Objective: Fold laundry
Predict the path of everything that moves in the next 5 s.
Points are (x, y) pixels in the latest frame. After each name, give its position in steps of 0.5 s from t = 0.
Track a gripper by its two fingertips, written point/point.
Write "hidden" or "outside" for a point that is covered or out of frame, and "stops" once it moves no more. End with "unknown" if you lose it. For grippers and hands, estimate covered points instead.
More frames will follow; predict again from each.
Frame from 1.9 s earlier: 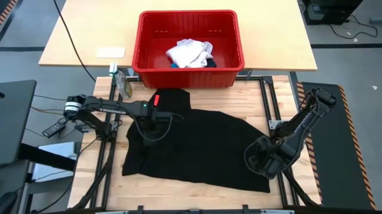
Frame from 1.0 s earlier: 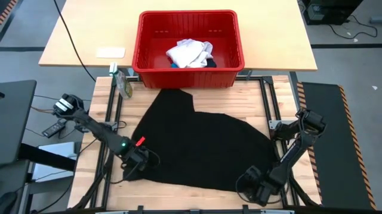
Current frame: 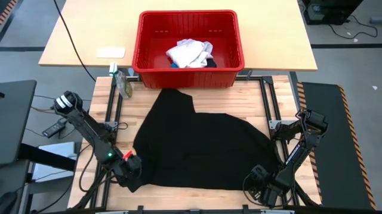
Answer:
robot's left gripper: (130, 178)/(137, 186) (132, 177)/(138, 182) (132, 182)/(132, 183) (123, 177)/(123, 177) (127, 173)/(131, 178) (146, 155)/(153, 160) (151, 157)/(155, 161) (155, 160)/(155, 161) (157, 160)/(157, 160) (160, 150)/(160, 150) (162, 143)/(162, 143)
robot's right gripper: (260, 185)/(261, 185) (260, 185)/(260, 185) (259, 184)/(260, 184) (264, 187)/(264, 187) (263, 189)/(264, 187) (247, 167)/(250, 163) (229, 159)/(232, 155) (192, 159)/(192, 154) (175, 168)/(174, 163) stops

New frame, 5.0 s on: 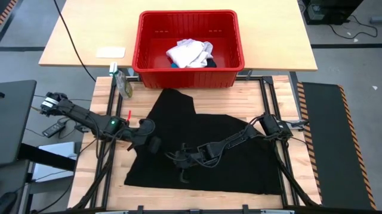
robot's left gripper: (162, 143)/(162, 143) (163, 141)/(163, 141) (151, 160)/(151, 160) (145, 174)/(145, 174) (144, 177)/(147, 179) (143, 172)/(147, 175) (145, 154)/(149, 159) (145, 147)/(149, 151) (141, 164)/(144, 168) (144, 151)/(147, 154) (145, 150)/(149, 153)
robot's right gripper: (173, 170)/(174, 162) (174, 164)/(175, 158) (183, 171)/(183, 171) (180, 183)/(180, 181) (181, 183)/(182, 178) (180, 178)/(181, 173) (175, 166)/(178, 161) (176, 162)/(179, 157) (176, 166)/(178, 160) (181, 168)/(183, 162) (185, 168)/(186, 161)

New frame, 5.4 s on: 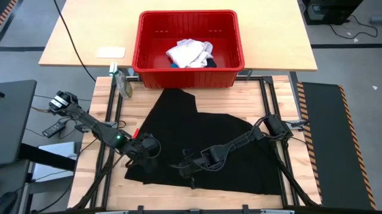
black T-shirt: (199, 149) (199, 149) (199, 149) (199, 149) (198, 150) (195, 155) (195, 160) (195, 160) (194, 159) stops
robot's left gripper: (158, 153)/(160, 158) (152, 155)/(155, 159) (149, 152)/(152, 155) (151, 151)/(154, 155) (150, 156)/(152, 160) (141, 175)/(145, 177) (146, 147)/(149, 150) (158, 104)/(162, 108) (158, 102)/(165, 107) (159, 105)/(159, 105) (156, 101)/(156, 101)
robot's right gripper: (181, 177)/(180, 171) (179, 177)/(178, 172) (178, 175)/(178, 174) (182, 181)/(182, 178) (193, 161)/(196, 155) (199, 174)/(202, 169) (198, 157)/(201, 151) (213, 134)/(218, 130) (227, 128)/(233, 123) (241, 137)/(247, 132) (248, 135)/(252, 132)

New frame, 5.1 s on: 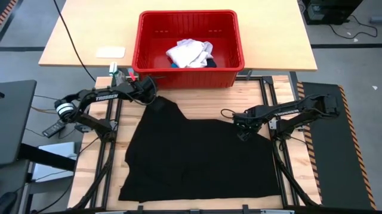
black T-shirt: (193, 157) (195, 151) (196, 157) (196, 165) (196, 166) (199, 159) (198, 161) (197, 164) stops
robot's left gripper: (157, 101)/(157, 101) (158, 98)/(158, 98) (148, 142)/(148, 142) (150, 177)/(150, 177) (144, 158)/(144, 158) (141, 128)/(141, 128) (144, 131)/(144, 131) (147, 165)/(147, 165) (147, 173)/(147, 174) (149, 171)/(152, 176) (148, 177)/(152, 182)
robot's right gripper: (248, 134)/(251, 131) (249, 124)/(249, 124) (248, 144)/(248, 143) (251, 163)/(251, 163) (256, 154)/(256, 154) (247, 129)/(247, 129) (249, 129)/(249, 129) (250, 153)/(250, 153) (248, 161)/(252, 158) (196, 156)/(197, 150) (165, 162)/(164, 155)

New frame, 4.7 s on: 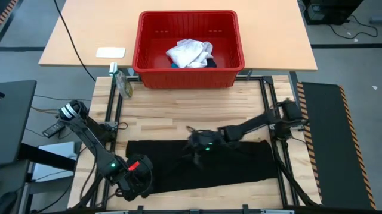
black T-shirt: (196, 165) (196, 165) (196, 165) (196, 165) (196, 165) (196, 165) (196, 165) (196, 165) (197, 164) (198, 162) (195, 156)
robot's left gripper: (152, 172)/(155, 178) (147, 180)/(150, 185) (146, 181)/(149, 186) (149, 172)/(151, 178) (151, 176)/(152, 182) (151, 180)/(151, 180) (138, 161)/(138, 161) (141, 144)/(143, 146) (154, 158)/(158, 161) (151, 153)/(155, 155) (159, 121)/(163, 124)
robot's right gripper: (182, 158)/(182, 152) (161, 166)/(160, 159) (160, 166)/(160, 165) (166, 167)/(166, 166) (168, 170)/(168, 170) (176, 170)/(176, 170) (171, 157)/(171, 157) (171, 146)/(173, 143) (195, 150)/(197, 145) (218, 156)/(219, 151) (199, 168)/(202, 164)

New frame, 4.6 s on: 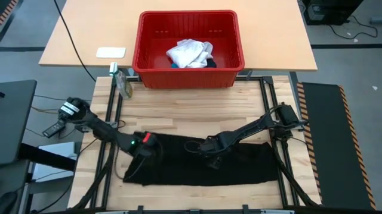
black T-shirt: (199, 161) (194, 155) (190, 151) stops
robot's left gripper: (153, 149)/(157, 151) (159, 116)/(163, 119) (159, 110)/(163, 113) (189, 144)/(193, 146) (194, 155)/(198, 156) (191, 153)/(195, 155) (187, 148)/(191, 151) (188, 155)/(191, 157) (193, 158)/(194, 159) (200, 170)/(201, 172) (212, 186)/(213, 190)
robot's right gripper: (218, 158)/(220, 154) (200, 164)/(203, 161) (230, 147)/(233, 143) (241, 175)/(243, 172) (256, 198)/(255, 194) (242, 185)/(242, 181) (241, 192)/(240, 183) (244, 201)/(244, 199) (241, 213)/(239, 210) (246, 201)/(244, 193) (247, 187)/(245, 179)

